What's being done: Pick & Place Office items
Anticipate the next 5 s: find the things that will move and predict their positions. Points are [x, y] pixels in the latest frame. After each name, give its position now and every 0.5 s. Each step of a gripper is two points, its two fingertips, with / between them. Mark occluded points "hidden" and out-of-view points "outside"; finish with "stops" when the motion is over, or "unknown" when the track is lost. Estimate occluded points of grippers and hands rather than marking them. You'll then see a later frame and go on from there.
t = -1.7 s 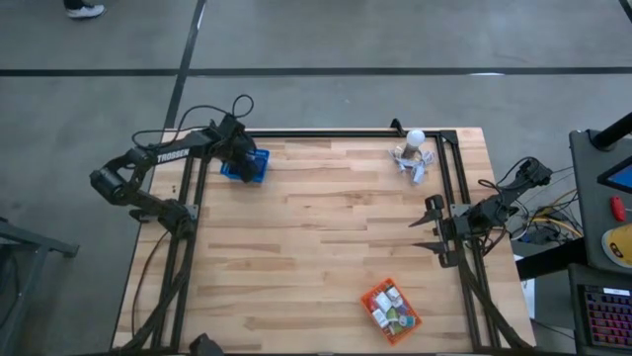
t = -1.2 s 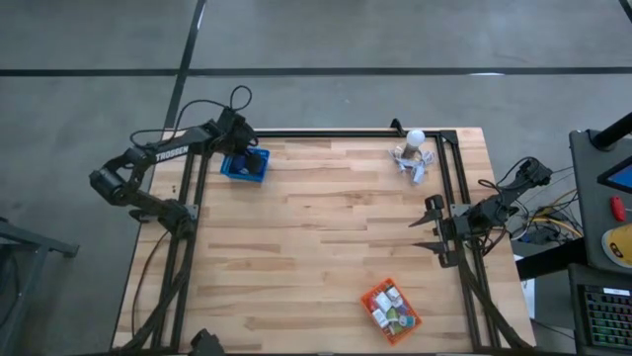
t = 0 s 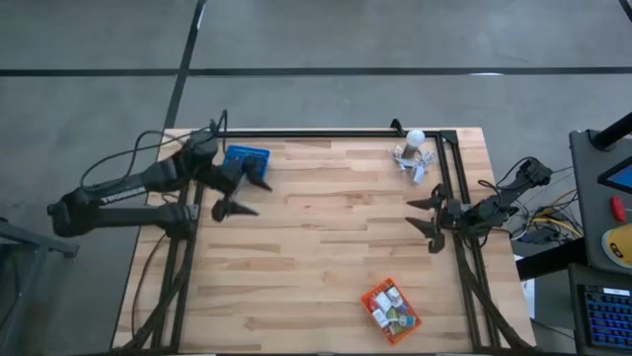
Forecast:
robot's left gripper: [272, 189]/[259, 212] [256, 235]/[236, 259] [249, 250]/[229, 273] [245, 251]/[224, 273] [251, 235]/[234, 259] [253, 234]/[237, 257] [253, 235]/[236, 257] [254, 228]/[240, 252] [255, 226]/[242, 250] [257, 217]/[247, 242] [254, 215]/[242, 239]
robot's right gripper: [406, 218]/[407, 204] [421, 257]/[413, 242] [418, 248]/[411, 232] [410, 238]/[403, 223] [401, 226]/[397, 211] [396, 228]/[394, 214] [405, 229]/[401, 214] [401, 222]/[400, 207] [401, 222]/[400, 207] [400, 208]/[402, 194] [400, 222]/[399, 207]

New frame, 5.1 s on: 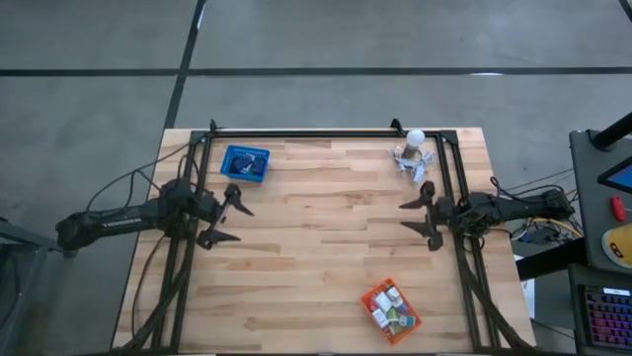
robot's left gripper: [254, 216]/[241, 240] [255, 222]/[240, 244] [260, 216]/[247, 240] [248, 214]/[233, 238] [250, 205]/[240, 229] [251, 200]/[243, 224] [250, 198]/[243, 223] [247, 190]/[243, 216] [249, 199]/[243, 225] [248, 210]/[238, 236] [248, 214]/[236, 239]
robot's right gripper: [400, 222]/[399, 208] [405, 237]/[399, 223] [409, 248]/[402, 233] [403, 233]/[400, 218] [401, 227]/[399, 212] [401, 227]/[399, 212] [400, 225]/[399, 210] [400, 226]/[399, 210] [400, 225]/[399, 210] [401, 226]/[401, 210] [399, 219]/[399, 205]

